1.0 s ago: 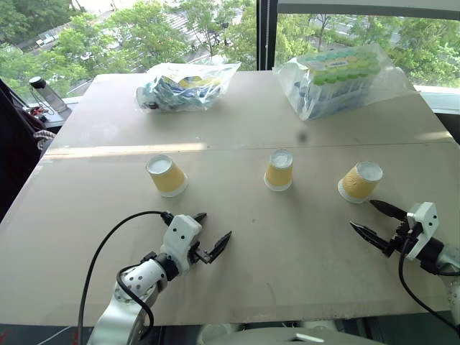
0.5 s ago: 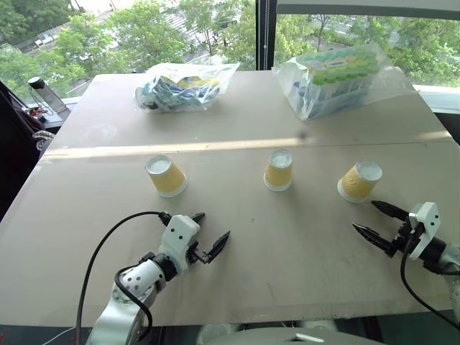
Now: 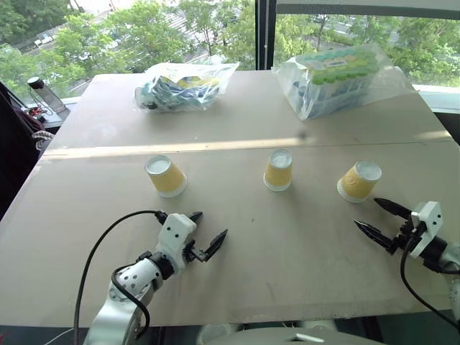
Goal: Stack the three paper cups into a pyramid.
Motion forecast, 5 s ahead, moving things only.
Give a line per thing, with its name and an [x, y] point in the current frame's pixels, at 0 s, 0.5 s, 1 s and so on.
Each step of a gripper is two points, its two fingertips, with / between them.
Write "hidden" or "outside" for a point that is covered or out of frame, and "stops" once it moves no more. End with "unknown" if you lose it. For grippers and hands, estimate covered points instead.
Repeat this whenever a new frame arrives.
yellow paper cup: [167, 176] [167, 176] [165, 176] [160, 179] [156, 180] [156, 180] [152, 182] [157, 180] stops
yellow paper cup: [278, 170] [278, 170] [278, 170] [268, 170] [257, 168] [232, 172] stops
yellow paper cup: [359, 182] [352, 177] [354, 178] [349, 176] [345, 174] [346, 174] [342, 173] [346, 175] [323, 174] [281, 175] [259, 172]
left gripper: [203, 212]/[228, 229] [211, 178]/[233, 208] [205, 178]/[225, 209] [195, 184]/[218, 213] [186, 192]/[211, 218] [181, 189]/[209, 213] [253, 175]/[271, 211] [250, 177]/[266, 212] [232, 183]/[250, 215] [201, 195]/[225, 219] [188, 198]/[216, 221]
right gripper: [373, 198]/[353, 219] [379, 161]/[355, 185] [310, 149]/[290, 173] [283, 149]/[266, 168] [256, 147]/[245, 162] [260, 136]/[241, 163] [368, 139]/[336, 158] [366, 153]/[336, 163] [337, 161]/[316, 171] [292, 161]/[274, 175] [268, 160]/[252, 173]

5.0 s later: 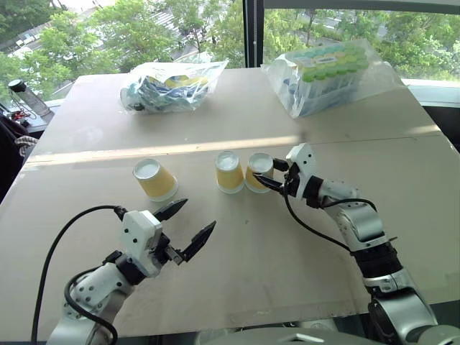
yellow paper cup: [157, 180] [160, 178] [163, 173] [159, 170] [156, 158] [163, 151] [170, 144] [174, 145] [179, 123] [241, 119] [244, 139]
left gripper: [188, 198]/[216, 221] [149, 191]/[188, 201] [120, 173]/[160, 173] [138, 171]/[167, 170] [142, 162]/[163, 161] [148, 150]/[173, 149] [154, 138]/[185, 138] [157, 129]/[183, 129] [158, 103]/[189, 103] [251, 88]/[264, 105] [255, 112]/[267, 128]
right gripper: [268, 160]/[252, 173] [283, 170]/[267, 195] [307, 179]/[300, 218] [307, 168]/[300, 209] [309, 164]/[300, 204] [312, 162]/[301, 202] [315, 159]/[301, 198] [318, 154]/[301, 192] [326, 152]/[307, 188] [342, 166]/[325, 200] [345, 172]/[328, 203]

